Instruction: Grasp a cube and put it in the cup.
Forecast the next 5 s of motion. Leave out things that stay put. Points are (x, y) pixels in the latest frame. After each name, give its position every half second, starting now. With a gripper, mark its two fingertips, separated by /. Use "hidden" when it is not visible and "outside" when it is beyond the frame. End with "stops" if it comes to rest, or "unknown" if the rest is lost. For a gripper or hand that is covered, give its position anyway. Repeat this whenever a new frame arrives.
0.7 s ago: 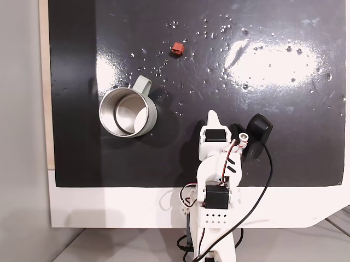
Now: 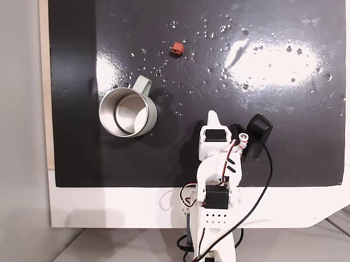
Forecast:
gripper: (214, 113)/(214, 113) (218, 112)/(218, 112) (213, 90)/(213, 90) (206, 65)/(206, 65) (208, 41)/(208, 41) (210, 31)/(210, 31) (193, 31)/(193, 31) (190, 37)/(190, 37) (191, 42)/(175, 23) (191, 56)/(176, 40) (186, 61)/(173, 47)

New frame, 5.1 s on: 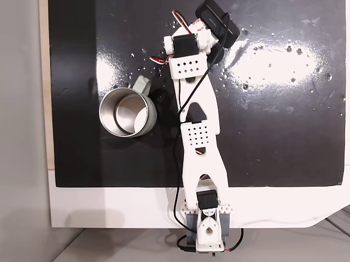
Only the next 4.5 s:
gripper: (186, 61)/(174, 49) (185, 65)/(179, 57) (184, 63)/(181, 57) (186, 35)/(182, 28) (190, 23)/(186, 14) (173, 42)/(168, 34) (138, 94)/(131, 90) (139, 110)/(133, 106) (135, 115)/(127, 110) (136, 117)/(117, 105)

